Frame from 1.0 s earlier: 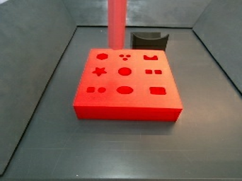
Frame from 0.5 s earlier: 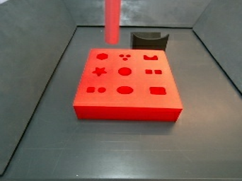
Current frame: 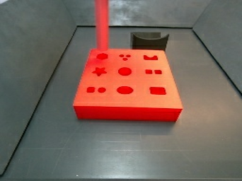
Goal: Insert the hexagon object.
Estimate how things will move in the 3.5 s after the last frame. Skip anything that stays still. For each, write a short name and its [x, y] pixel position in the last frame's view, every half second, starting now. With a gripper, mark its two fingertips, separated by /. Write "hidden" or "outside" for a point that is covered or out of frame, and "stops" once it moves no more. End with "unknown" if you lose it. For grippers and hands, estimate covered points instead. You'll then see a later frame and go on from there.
red hexagonal peg: [102, 18] [97, 22] [102, 24] [100, 27] [101, 29] [101, 31] [101, 39] [100, 46]
gripper: outside [104, 0]/[88, 1] [109, 4]/[93, 5] [106, 8]/[91, 9] [108, 10]/[93, 11] [108, 13]/[94, 14] [108, 24]/[93, 26] [106, 32]/[92, 35]

